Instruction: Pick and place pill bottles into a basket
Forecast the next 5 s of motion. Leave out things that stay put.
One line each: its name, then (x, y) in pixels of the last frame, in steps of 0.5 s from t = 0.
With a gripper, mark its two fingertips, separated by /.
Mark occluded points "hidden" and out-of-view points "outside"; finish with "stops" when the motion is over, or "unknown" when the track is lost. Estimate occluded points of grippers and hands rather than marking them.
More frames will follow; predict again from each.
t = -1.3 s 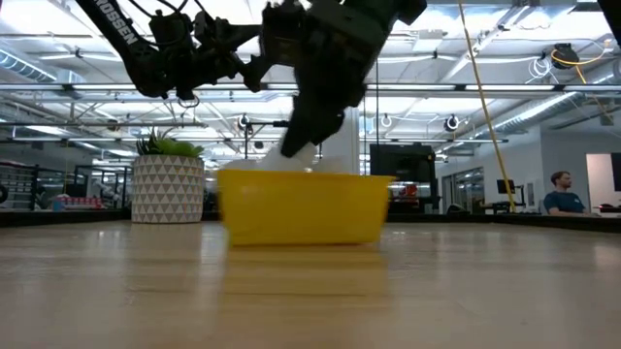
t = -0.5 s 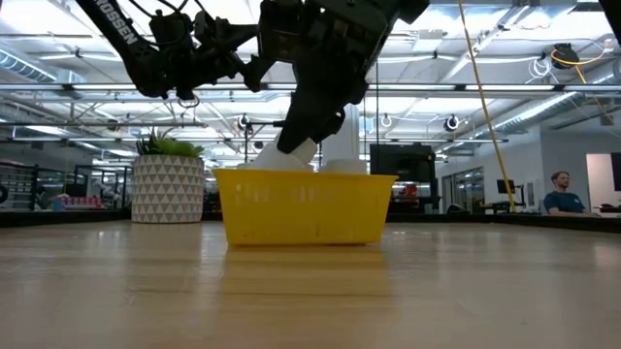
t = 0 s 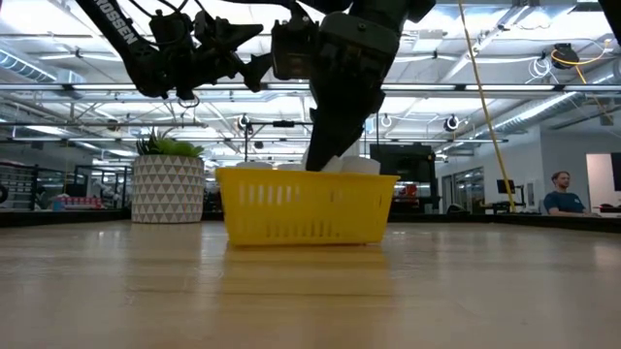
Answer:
white pill bottle: (314, 181) (309, 178) (303, 174) (297, 171) (300, 181) (305, 204) (307, 215) hidden hidden hidden hidden
white pill bottle: (354, 199) (355, 199) (355, 199) (356, 199) (356, 199) (357, 199) (361, 198) (364, 197) stops
robot's right gripper: (311, 166)/(313, 174) (311, 163)/(312, 172) (312, 159)/(313, 171) (302, 149)/(302, 164) (303, 146)/(301, 163) (311, 157)/(308, 170) (307, 186)/(304, 197) (320, 193)/(317, 206) (323, 194)/(321, 205) (318, 190)/(315, 196) (313, 182)/(307, 200)

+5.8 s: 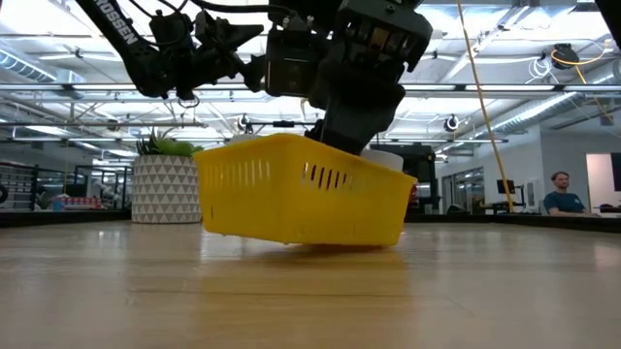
yellow plastic basket: (303, 194) (296, 194) (290, 196) (285, 200) (280, 203) (275, 205) (270, 203) (265, 202) (273, 206) stops
white pill bottle: (370, 194) (364, 194) (359, 194) (352, 195) (346, 196) (340, 197) (334, 197) (328, 198) (328, 198) (322, 199) (322, 199)
white pill bottle: (244, 182) (241, 183) (237, 185) (232, 190) (228, 194) (222, 195) (216, 190) (209, 186) (213, 192) (226, 197) (226, 197)
white pill bottle: hidden hidden hidden hidden hidden (262, 198) (255, 196) (249, 193) (248, 195) stops
robot's right gripper: (328, 196)/(322, 218) (332, 195)/(325, 218) (325, 212)/(319, 223) (314, 216)/(312, 221) (312, 227)/(311, 229) (307, 218)/(302, 225) (306, 216)/(300, 226) (329, 248)/(323, 253) (282, 169)/(283, 187) (264, 122)/(264, 144) (274, 1)/(279, 17)

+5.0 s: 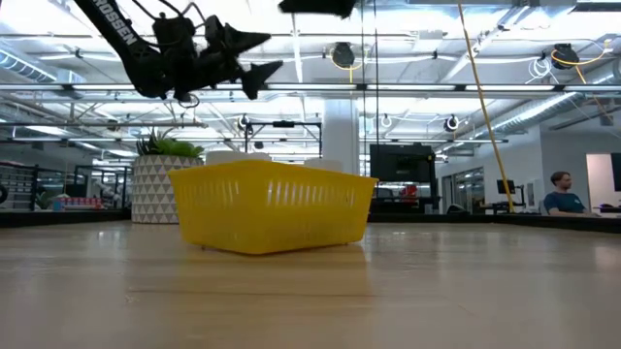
robot's left gripper: (283, 60)/(271, 34) (287, 97)/(290, 81) (239, 80)/(230, 61) (238, 96)/(206, 61) (297, 102)/(280, 40) (323, 122)/(365, 70) (278, 162)/(318, 127) (274, 171)/(310, 144) (267, 191)/(302, 170) (265, 192)/(295, 165) (278, 172)/(305, 135)
robot's right gripper: (274, 1)/(279, 17) (335, 1)/(343, 7) (373, 9)/(383, 7) (374, 8)/(384, 10) (379, 18)/(389, 19) stops

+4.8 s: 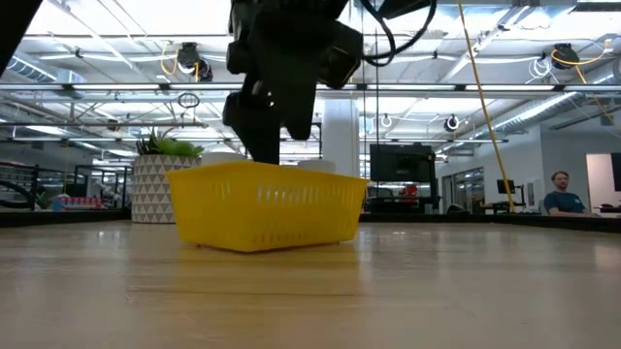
white pill bottle: (222, 197) (222, 197) (222, 197) (222, 197) (222, 197) (223, 197) (224, 196) (222, 196) (212, 195) (203, 195) (200, 194)
robot's left gripper: (272, 176)/(300, 139) (281, 168)/(300, 140) (292, 167)/(301, 157) (284, 169)/(293, 160) (284, 169)/(293, 159) (276, 184)/(283, 178) (279, 191)/(286, 182) (278, 194)/(290, 179) (262, 209)/(278, 197) (253, 223)/(267, 211) (247, 229)/(255, 217)

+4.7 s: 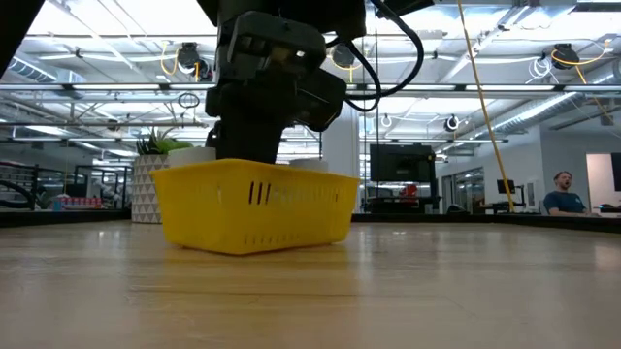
yellow plastic basket: (254, 206) (258, 204) (260, 204) (259, 204) (257, 202) (254, 200) (254, 199) (265, 206) (278, 206) (296, 206) (304, 193)
white pill bottle: (308, 198) (314, 197) (317, 196) (316, 196) (312, 194) (308, 193) (309, 192) (323, 197) (338, 197) (355, 196) hidden
white pill bottle: (199, 195) (201, 194) (201, 193) (201, 194) (201, 194) (201, 195) (202, 194) (203, 193) (211, 192) (222, 192) (231, 192)
robot's left gripper: (242, 229)/(253, 220) (256, 231)/(265, 219) (254, 232)/(263, 223) (251, 233)/(260, 224) (249, 233)/(257, 227) (253, 234)/(262, 227) (235, 250)/(245, 243) (245, 237)/(252, 226) (251, 237)/(255, 228) (264, 237)/(266, 229) (278, 224)/(278, 224)
robot's right gripper: (380, 19)/(388, 21) (379, 18)/(387, 20) (379, 18)/(387, 20) (379, 18)/(387, 20) (379, 18)/(387, 20) (379, 18)/(387, 20) (378, 17)/(387, 19) (377, 15)/(386, 18) (381, 32)/(386, 40) (385, 59)/(389, 68) (391, 39)/(395, 50)

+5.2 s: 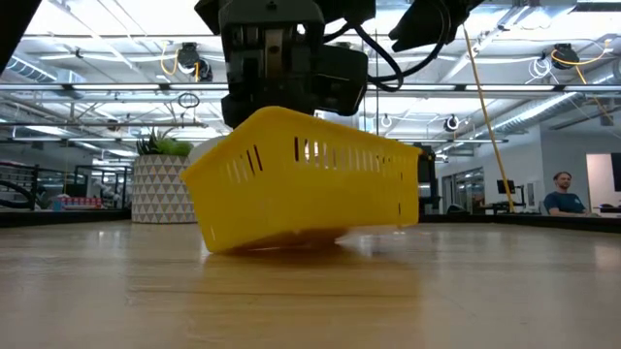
yellow plastic basket: (302, 184) (298, 180) (293, 182) (281, 191) (270, 206) (270, 206) (270, 206) (270, 206) (270, 206) (258, 205) (244, 205)
white pill bottle: (234, 191) (232, 188) (237, 188) (229, 190) (234, 196) (234, 196) (234, 196) (234, 196) (234, 196) (218, 194) (197, 191)
robot's left gripper: (277, 223)/(277, 222) (276, 221)/(277, 216) (267, 227)/(269, 223) (256, 225)/(258, 222) (286, 179)/(288, 175) (321, 141)/(324, 134) (296, 136)/(308, 124) (402, 104)/(433, 66) (457, 66)/(490, 2) (289, 169)/(317, 156) (279, 196)/(323, 183)
robot's right gripper: (391, 39)/(395, 50) (390, 40)/(394, 51) (390, 40)/(394, 51) (389, 41)/(393, 53) (388, 43)/(392, 54) (389, 61)/(393, 72) stops

